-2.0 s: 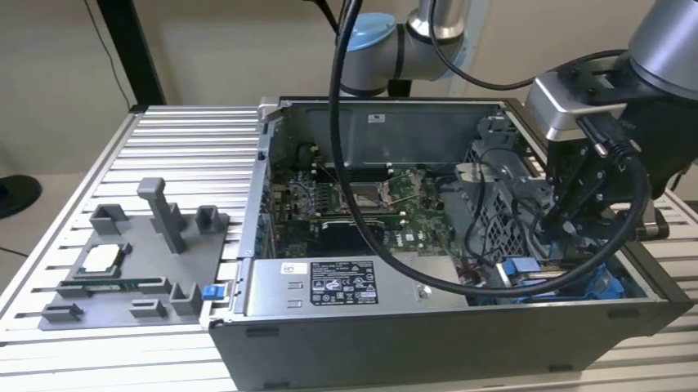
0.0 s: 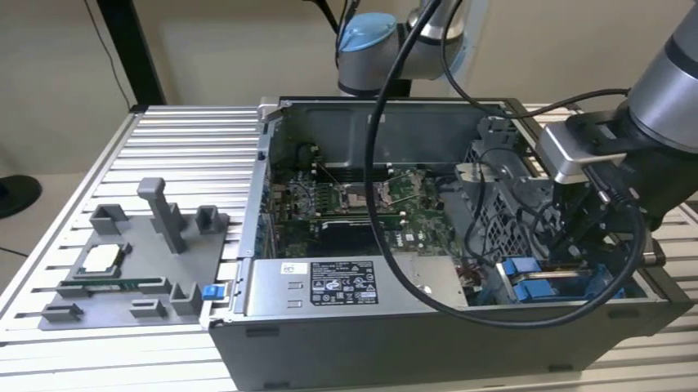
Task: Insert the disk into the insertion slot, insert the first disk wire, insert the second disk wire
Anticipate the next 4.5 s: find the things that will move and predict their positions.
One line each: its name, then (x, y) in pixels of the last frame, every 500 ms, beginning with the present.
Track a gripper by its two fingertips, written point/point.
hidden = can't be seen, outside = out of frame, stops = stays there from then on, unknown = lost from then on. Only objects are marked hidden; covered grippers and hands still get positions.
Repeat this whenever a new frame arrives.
gripper: (562, 250)/(562, 250) (562, 251)/(562, 251) (563, 251)/(563, 251) (563, 252)/(563, 252) (562, 252)/(562, 252) (560, 255)/(560, 255) (560, 256)/(560, 256) (548, 217)/(587, 285) (556, 204)/(598, 272) (559, 199)/(602, 268)

